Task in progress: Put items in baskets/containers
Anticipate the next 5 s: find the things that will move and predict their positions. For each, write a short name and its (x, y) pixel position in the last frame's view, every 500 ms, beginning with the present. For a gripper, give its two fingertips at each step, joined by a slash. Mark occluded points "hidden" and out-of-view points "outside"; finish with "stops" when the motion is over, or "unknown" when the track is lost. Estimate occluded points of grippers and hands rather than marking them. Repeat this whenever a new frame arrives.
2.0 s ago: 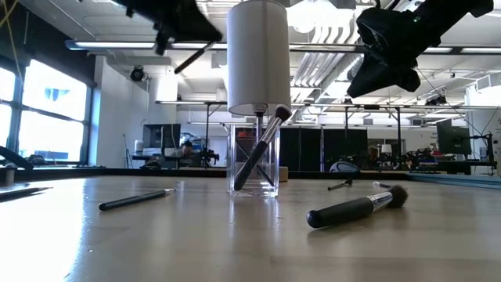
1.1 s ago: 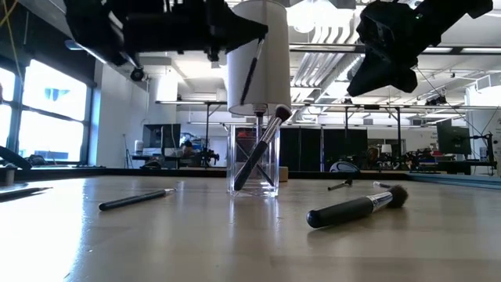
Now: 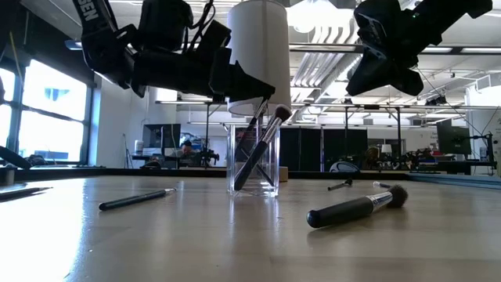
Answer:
small black makeup brush: (250, 128) (252, 135) (258, 150) stops
black fan makeup brush: (341, 185) (341, 185) (341, 185) (341, 185) (341, 185) (341, 185) (341, 185) (341, 185) (328, 153) (307, 100) (287, 47)
robot's left gripper: (274, 91)/(274, 91) (274, 90)/(275, 90) (274, 62)/(280, 55) (241, 54)/(246, 46) (171, 80)/(171, 80) (100, 112)/(100, 112) (92, 94)/(92, 94) (91, 98)/(91, 98) (92, 97)/(92, 97) (104, 84)/(104, 84) (114, 94)/(114, 94)
robot's right gripper: (347, 91)/(349, 93) (348, 91)/(348, 93) (347, 92)/(348, 93) (348, 92)/(348, 93) (348, 92)/(348, 92) (327, 72)/(327, 72) (352, 141)/(354, 141) (339, 172)/(353, 173) (346, 188)/(353, 189) (358, 161)/(359, 161) (294, 38)/(295, 38)

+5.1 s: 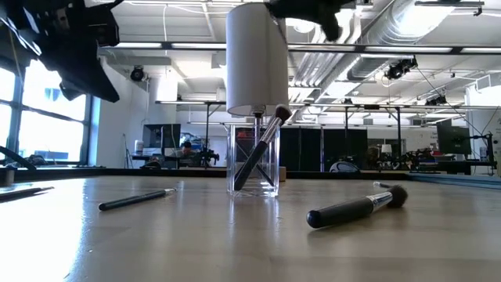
black fan makeup brush: (283, 36) (248, 87) (247, 126) (242, 143) stops
thin black makeup brush: (19, 193) (19, 193) (19, 193) (19, 193) (19, 193) (19, 193) (19, 193) (19, 193) (26, 188) (34, 181) (153, 132)
robot's left gripper: (117, 96)/(117, 96) (126, 105)/(126, 105) (132, 101)/(132, 100) (142, 99)/(144, 94) (147, 88)/(155, 80) (39, 144)/(58, 145) (33, 186)/(55, 183) (27, 198)/(50, 197) (45, 195)/(46, 195) (78, 177)/(78, 177) (189, 86)/(189, 86)
robot's right gripper: (272, 13)/(272, 13) (237, 48)/(237, 49) (243, 65)/(245, 75) (311, 59)/(315, 68) (395, 112)/(399, 113) stops

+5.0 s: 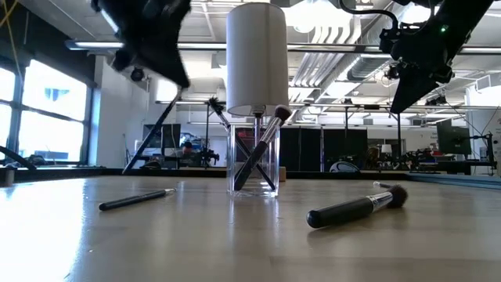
thin black makeup brush: (153, 132) (207, 74) (237, 91) (237, 113) (245, 141) (256, 151) stops
thin black makeup brush: (384, 186) (384, 186) (384, 186) (384, 186) (384, 186) (384, 186) (384, 186) (384, 186) (384, 186) (391, 186) (404, 173)
robot's left gripper: (189, 86)/(189, 86) (220, 35)/(220, 35) (251, 42)/(251, 42) (239, 74)/(239, 74) (247, 82)/(248, 79) (244, 91)/(246, 85) (217, 79)/(218, 78) (171, 92)/(171, 92) (162, 90)/(162, 90) (138, 109)/(138, 109) (128, 121)/(128, 121)
robot's right gripper: (394, 112)/(396, 112) (391, 111)/(394, 111) (377, 103)/(381, 105) (372, 100)/(377, 102) (368, 97)/(373, 99) (364, 91)/(370, 93) (366, 93)/(371, 94) (368, 143)/(373, 144) (375, 178)/(381, 178) (372, 189)/(377, 189) (370, 184)/(370, 184)

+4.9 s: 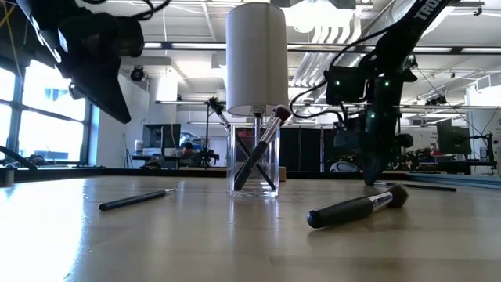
thin black makeup brush: (413, 186) (365, 121) (316, 132) (267, 142) (235, 152) stops
long black eyeshadow brush: (136, 200) (136, 200) (136, 200) (136, 200) (136, 200) (136, 200) (136, 200) (136, 200) (137, 199) (133, 198) (92, 189)
robot's left gripper: (130, 118)/(130, 118) (133, 124)/(133, 124) (140, 123)/(140, 123) (150, 118)/(150, 118) (156, 117)/(157, 112) (176, 102)/(181, 89) (158, 148)/(174, 141) (165, 181)/(183, 175) (162, 192)/(180, 191) (161, 202)/(162, 202) (146, 178)/(146, 178)
robot's right gripper: (367, 187)/(368, 187) (330, 104)/(330, 104) (263, 30)/(263, 30) (245, 66)/(246, 66) (252, 54)/(258, 62) (342, 80)/(343, 82) (396, 114)/(397, 115) stops

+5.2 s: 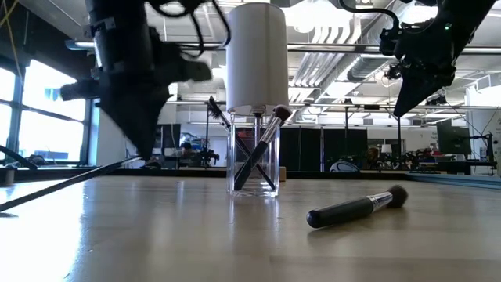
long black eyeshadow brush: (67, 183) (134, 194) (135, 196) (136, 197) (137, 197) (131, 197) (86, 200) (57, 201) (55, 201) (46, 205) (41, 208)
robot's left gripper: (147, 157)/(147, 157) (211, 87)/(211, 87) (179, 75)/(179, 75) (185, 122)/(185, 122) (173, 167)/(179, 165) (149, 209)/(157, 209) (32, 229)/(32, 229) (44, 205)/(45, 210) (120, 185)/(128, 189) (140, 192)/(148, 194) (158, 155)/(157, 149)

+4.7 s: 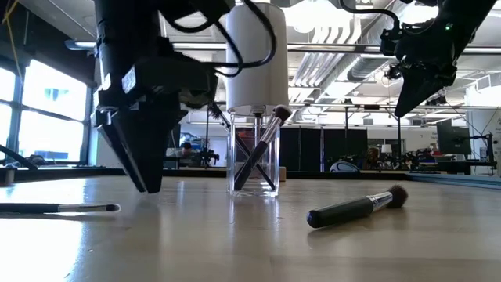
long black eyeshadow brush: (41, 208) (41, 207) (42, 206) (42, 206) (58, 163) (153, 77) (224, 60) (248, 94) (252, 115) (242, 129) (233, 143)
robot's left gripper: (143, 190)/(151, 192) (145, 151)/(133, 146) (130, 199)/(112, 202) (110, 231)/(109, 232) (123, 156)/(123, 156) (218, 47)/(218, 47) outside (293, 28)/(293, 28) (279, 61)/(279, 61) (281, 75)/(286, 64) (212, 55)/(212, 54)
robot's right gripper: (398, 115)/(398, 115) (398, 115)/(399, 116) (398, 116)/(399, 116) (399, 116)/(399, 116) (399, 116)/(399, 116) (396, 115)/(397, 115) (394, 114)/(395, 114) (395, 114)/(395, 114) (386, 110)/(387, 110) (375, 103)/(376, 103) (353, 80)/(353, 80)

